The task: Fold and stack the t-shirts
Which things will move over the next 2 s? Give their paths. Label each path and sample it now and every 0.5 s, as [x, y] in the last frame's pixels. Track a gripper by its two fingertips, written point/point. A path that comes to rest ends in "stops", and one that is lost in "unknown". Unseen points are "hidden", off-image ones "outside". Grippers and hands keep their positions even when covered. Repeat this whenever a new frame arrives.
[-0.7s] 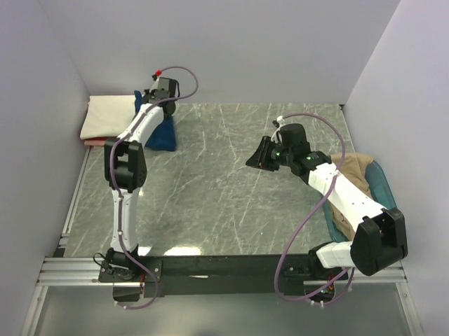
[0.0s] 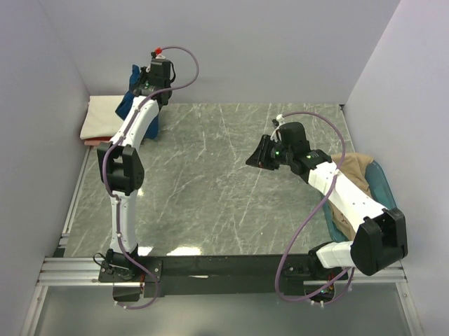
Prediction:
folded blue t-shirt: [139, 107] [133, 102] [114, 113] [111, 114] [109, 117]
robot's left gripper: [133, 90]/[133, 90] [127, 84]/[127, 84] [94, 92]/[103, 93] [92, 97]/[115, 92] [129, 102]/[149, 91]
robot's right gripper: [246, 162]/[250, 163] [245, 163]/[249, 164] [245, 168]/[249, 169] [245, 166]/[253, 167] [252, 155]/[264, 157]

